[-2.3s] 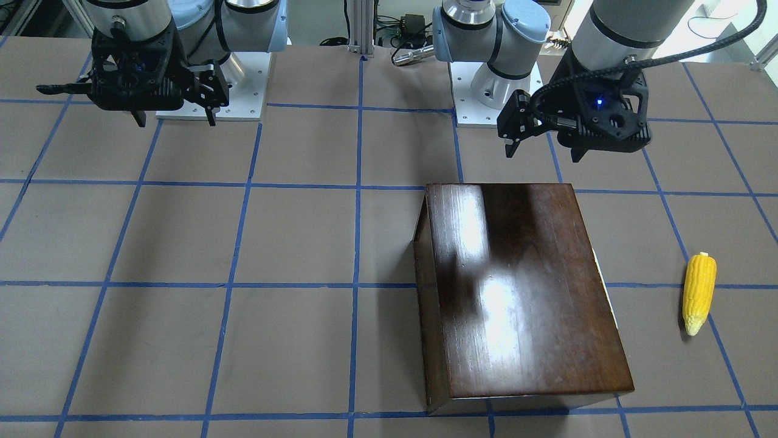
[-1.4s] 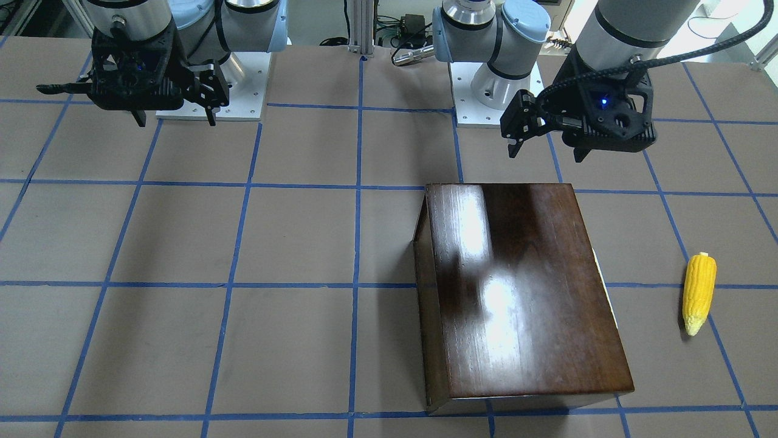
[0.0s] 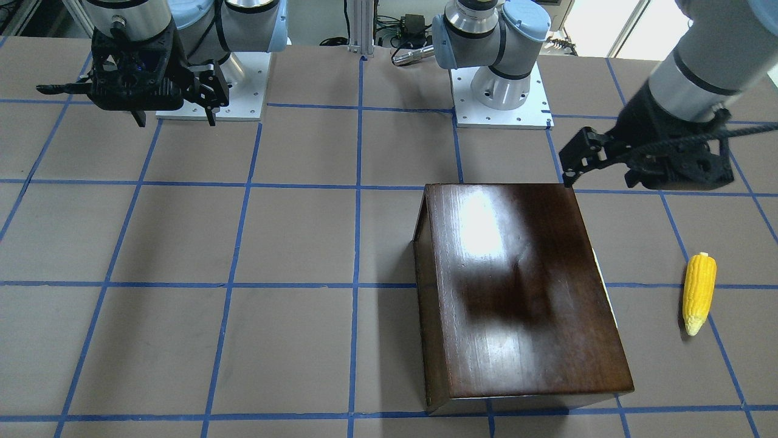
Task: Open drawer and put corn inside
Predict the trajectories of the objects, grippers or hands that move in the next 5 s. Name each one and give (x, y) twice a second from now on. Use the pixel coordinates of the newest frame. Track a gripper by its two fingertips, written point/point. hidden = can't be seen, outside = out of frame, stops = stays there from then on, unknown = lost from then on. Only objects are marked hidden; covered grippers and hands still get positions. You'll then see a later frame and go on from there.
wooden drawer with pale interior: (535, 293) (535, 293) (535, 293) (535, 293) (535, 293) (535, 293) (535, 293) (536, 293) (541, 293) (554, 293) (567, 293)
robot's left gripper: (624, 183)/(567, 183) (703, 208)/(653, 208) (714, 237)/(670, 236) (683, 271)/(644, 270) (642, 293)/(612, 288) (627, 298)/(597, 293) (620, 301)/(591, 296) (616, 303)/(588, 298) (620, 302)/(591, 299) (636, 300)/(606, 297) (646, 296)/(617, 295)

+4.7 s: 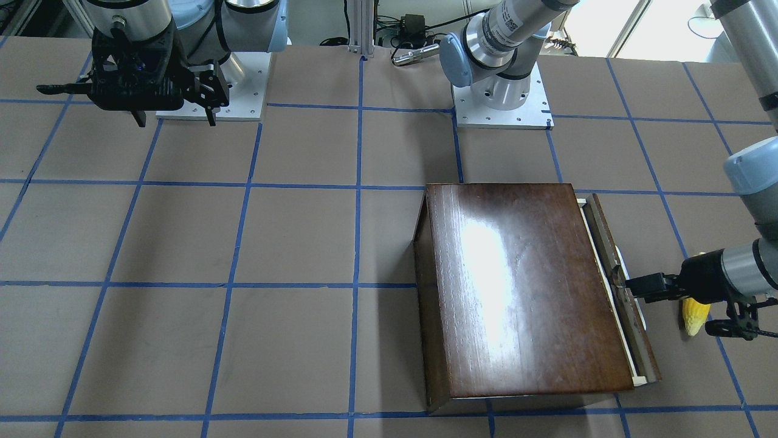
wooden drawer with pale interior: (559, 293) (571, 293) (582, 293) (591, 293) (601, 292) stops
robot's left gripper: (641, 298)/(611, 296) (650, 295)/(621, 294) (665, 291)/(636, 291) (673, 292)/(643, 292) (684, 288)/(655, 289) (688, 287)/(660, 287) (705, 282)/(674, 282) (747, 272)/(706, 268) (756, 283)/(713, 277) (727, 288)/(687, 283) (713, 292)/(675, 287)

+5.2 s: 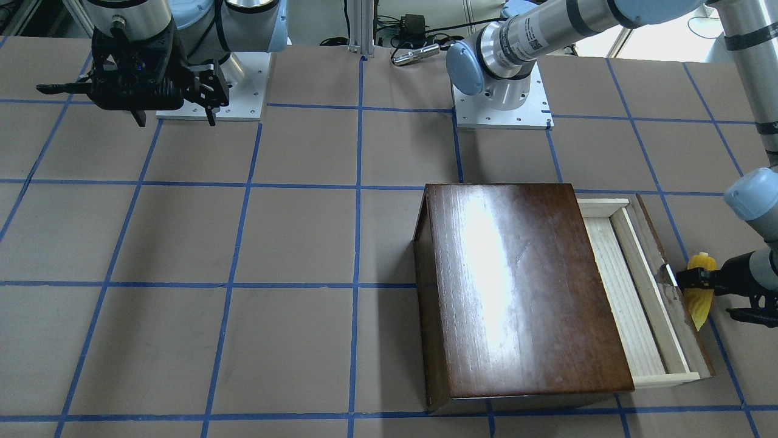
yellow corn cob: (698, 293) (704, 293) (711, 293) (722, 289) (746, 271) (707, 280) (660, 292) (622, 302) (637, 301) stops
robot's left gripper: (713, 291)/(674, 286) (702, 292)/(681, 289) (692, 291)/(690, 291) (700, 290)/(698, 290) (721, 271)/(718, 270) (667, 270)/(665, 270) (633, 274)/(626, 274) (655, 273)/(614, 272) (662, 246)/(609, 244) (616, 200)/(558, 196) (553, 188)/(492, 179)

